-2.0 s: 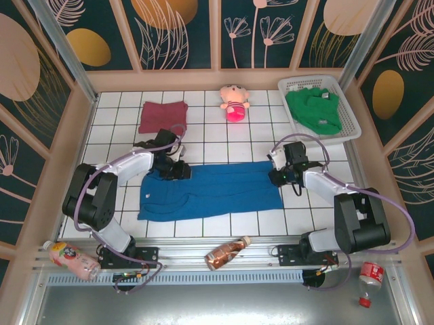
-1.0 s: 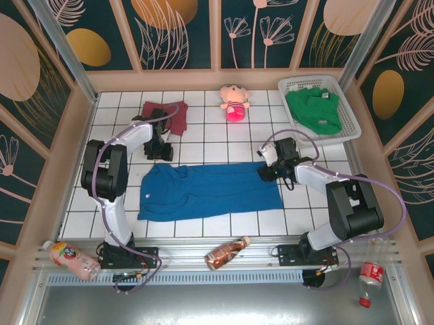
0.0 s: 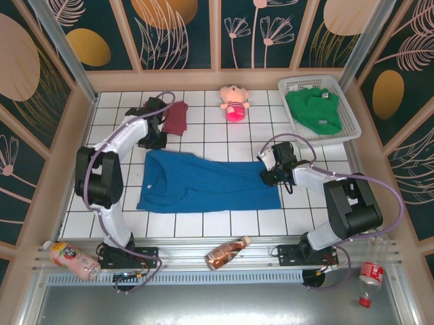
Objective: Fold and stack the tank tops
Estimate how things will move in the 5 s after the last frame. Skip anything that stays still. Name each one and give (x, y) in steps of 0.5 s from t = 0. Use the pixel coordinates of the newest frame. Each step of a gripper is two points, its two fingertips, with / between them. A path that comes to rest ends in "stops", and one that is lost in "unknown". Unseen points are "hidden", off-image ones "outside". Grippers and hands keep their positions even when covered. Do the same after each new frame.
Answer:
blue tank top: (205, 184) (208, 186) (208, 186) (208, 186) (207, 185) (212, 187) stops
robot's left gripper: (154, 147)/(156, 147) (151, 163)/(156, 164) (150, 155)/(158, 156) (143, 160)/(148, 161) (143, 154)/(144, 154) (137, 171)/(140, 172) (137, 176)/(143, 176) (135, 175)/(147, 176) (138, 179)/(148, 178) (138, 180)/(146, 179) (137, 181)/(145, 180)
robot's right gripper: (264, 176)/(269, 173) (265, 176)/(270, 173) (265, 176)/(270, 173) (265, 176)/(270, 173) (265, 176)/(270, 173) (268, 176)/(272, 173) (268, 175)/(273, 172) (237, 168)/(243, 162) (196, 167)/(201, 161) (190, 169)/(192, 167) (190, 172)/(190, 171)

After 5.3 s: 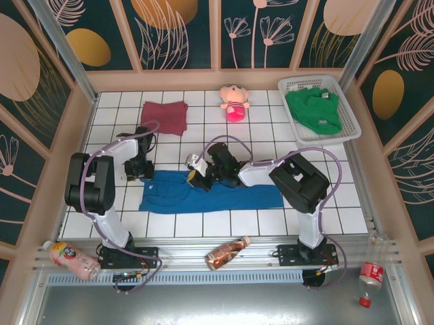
blue tank top: (214, 190) (214, 190) (214, 190) (214, 189) (211, 186) (205, 183) (201, 181) (200, 181) (207, 184) (215, 188) (225, 188)
robot's left gripper: (135, 180)/(146, 179) (135, 177)/(149, 174) (144, 182)/(153, 179) (142, 183)/(149, 181) (146, 165)/(146, 165) (145, 155)/(146, 155) (142, 154)/(144, 153) (135, 155)/(146, 153) (162, 170)/(171, 167) (175, 164)/(182, 162) (203, 154)/(209, 154)
robot's right gripper: (188, 180)/(188, 179) (191, 188)/(192, 181) (197, 183)/(200, 175) (215, 181)/(219, 174) (224, 185)/(228, 179) (227, 183)/(232, 178) (240, 170)/(246, 169) (245, 165)/(250, 165) (243, 161)/(248, 157) (253, 178)/(256, 174) (260, 205)/(262, 199)

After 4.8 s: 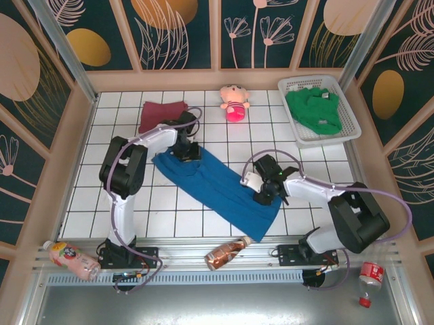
blue tank top: (220, 190) (233, 183) (234, 179) (233, 177) (231, 175) (229, 168) (226, 162) (224, 155) (222, 153) stops
brown drink bottle: (226, 253) (221, 253) (216, 247) (213, 244) (210, 241) stops
robot's left gripper: (191, 160)/(197, 159) (215, 139)/(222, 140) (216, 131)/(223, 132) (216, 128)/(225, 130) (216, 123)/(226, 124) (214, 122)/(224, 124) (213, 118)/(223, 119) (198, 113)/(209, 115) (171, 137)/(184, 137) (180, 157)/(192, 155) (217, 160)/(229, 160)
robot's right gripper: (258, 198)/(261, 193) (258, 207)/(261, 200) (257, 207)/(259, 197) (263, 227)/(262, 212) (259, 225)/(258, 211) (259, 219)/(259, 217) (258, 198)/(258, 198) (238, 165)/(238, 165) (227, 152)/(227, 151) (218, 150)/(221, 143) (249, 135)/(256, 131)

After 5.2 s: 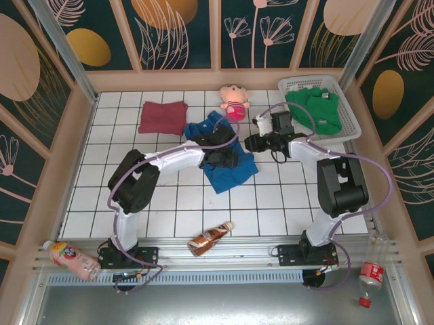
robot's left gripper: (221, 160)/(233, 161) (216, 162)/(219, 162) (204, 155)/(206, 156) (191, 147)/(198, 149) (192, 154)/(203, 155) (196, 175)/(207, 174) (193, 178)/(199, 177) (198, 175)/(209, 173) (204, 189)/(215, 187) (206, 189)/(208, 188) (206, 189)/(207, 189)
robot's right gripper: (246, 143)/(252, 140) (243, 152)/(249, 151) (242, 156)/(246, 155) (238, 159)/(244, 158) (235, 158)/(236, 158) (235, 149)/(235, 149) (235, 151)/(238, 149) (245, 149)/(252, 147) (238, 169)/(243, 167) (237, 174)/(242, 173) (232, 184)/(239, 180)

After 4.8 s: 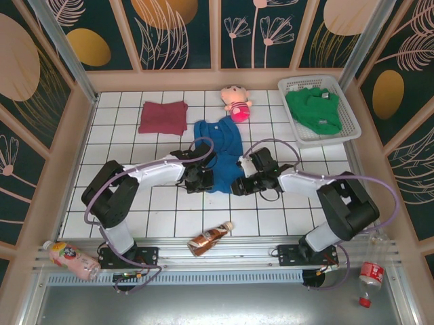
blue tank top: (220, 155) (220, 156) (217, 160) (213, 164) (213, 170) (212, 164) (213, 155) (214, 147) (219, 142) stops
robot's left gripper: (207, 189)/(208, 189) (201, 187)/(202, 187) (196, 189)/(196, 189) (193, 193)/(193, 193) (188, 187)/(188, 187) (188, 158)/(188, 158) (196, 138)/(197, 138) (203, 128)/(204, 128) (199, 119)/(209, 118) (191, 127)/(203, 125) (193, 139)/(204, 138)
robot's right gripper: (233, 189)/(238, 188) (231, 200)/(235, 188) (233, 201)/(234, 190) (228, 202)/(228, 201) (222, 193)/(222, 193) (225, 169)/(225, 168) (230, 154)/(230, 154) (235, 142)/(235, 142) (240, 134)/(245, 132) (226, 137)/(231, 136) (225, 160)/(228, 160)

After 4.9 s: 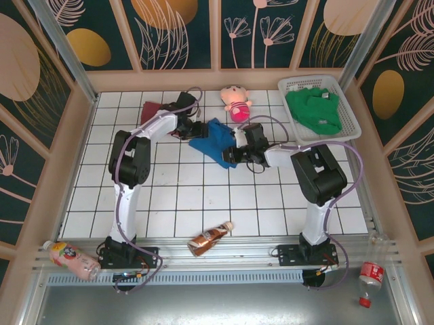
blue tank top: (218, 142) (219, 148) (232, 156) (235, 157) (236, 154) (227, 137) (203, 126) (180, 114) (173, 114) (166, 114) (159, 114)
pink plush doll: (237, 103) (237, 103) (237, 103) (237, 103) (237, 103) (236, 102) (233, 99) (230, 96) stops
robot's left gripper: (194, 137)/(205, 136) (192, 143)/(203, 142) (196, 152)/(207, 151) (211, 153)/(221, 153) (223, 154)/(224, 154) (209, 127)/(209, 127) (185, 108)/(185, 108) (169, 105)/(170, 105) (166, 96)/(167, 96) (144, 108)/(146, 108) (127, 118)/(142, 116)
robot's right gripper: (223, 156)/(226, 155) (232, 164)/(235, 164) (245, 171)/(250, 171) (249, 171)/(253, 171) (251, 171)/(255, 171) (244, 152)/(252, 152) (240, 143)/(248, 144) (239, 141)/(247, 142) (237, 143)/(245, 144) (235, 144)/(243, 145) (247, 123)/(258, 124)

